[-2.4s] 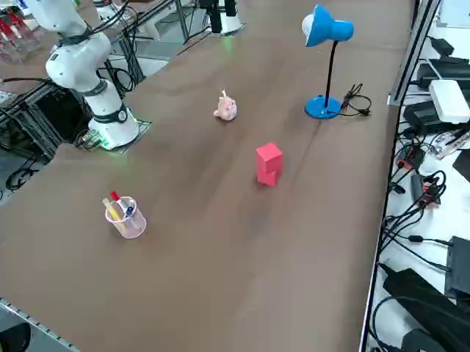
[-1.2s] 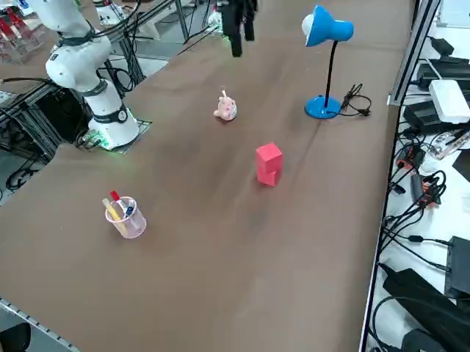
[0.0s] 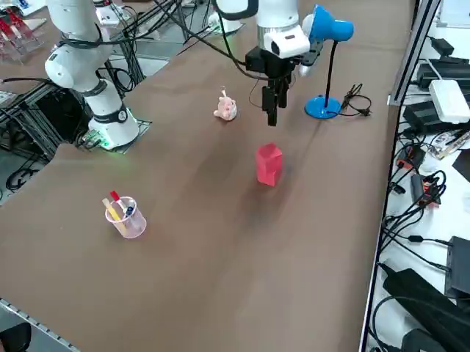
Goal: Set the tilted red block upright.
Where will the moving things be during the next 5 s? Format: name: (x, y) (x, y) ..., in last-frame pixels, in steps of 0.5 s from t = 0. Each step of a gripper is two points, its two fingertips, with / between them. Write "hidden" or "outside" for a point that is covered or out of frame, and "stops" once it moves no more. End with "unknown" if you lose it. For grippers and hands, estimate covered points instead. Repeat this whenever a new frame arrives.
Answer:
gripper: (272, 125)/(282, 108) (274, 135)/(275, 117) (284, 150)/(273, 132) (285, 153)/(270, 136) (284, 154)/(268, 137) (282, 155)/(267, 138) (281, 157)/(266, 140) (281, 159)/(266, 142) (279, 163)/(265, 146) (278, 167)/(265, 150) (278, 165)/(268, 151)

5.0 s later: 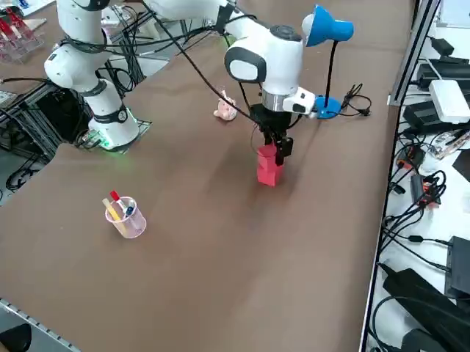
gripper: (278, 165)/(268, 151) (277, 157)/(273, 142) (273, 157)/(276, 142) (269, 162)/(276, 147) (268, 162)/(276, 147) (268, 164)/(277, 149) stops

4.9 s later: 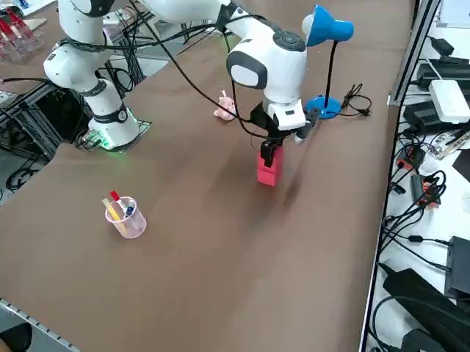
gripper: (268, 165)/(278, 152) (268, 165)/(277, 152) (267, 166)/(276, 153) (266, 168)/(278, 150) (266, 168)/(278, 150) (266, 166)/(278, 148) (269, 161)/(281, 142) (273, 142)/(283, 122) (274, 112)/(282, 91) (258, 71)/(266, 51) (237, 48)/(248, 30)

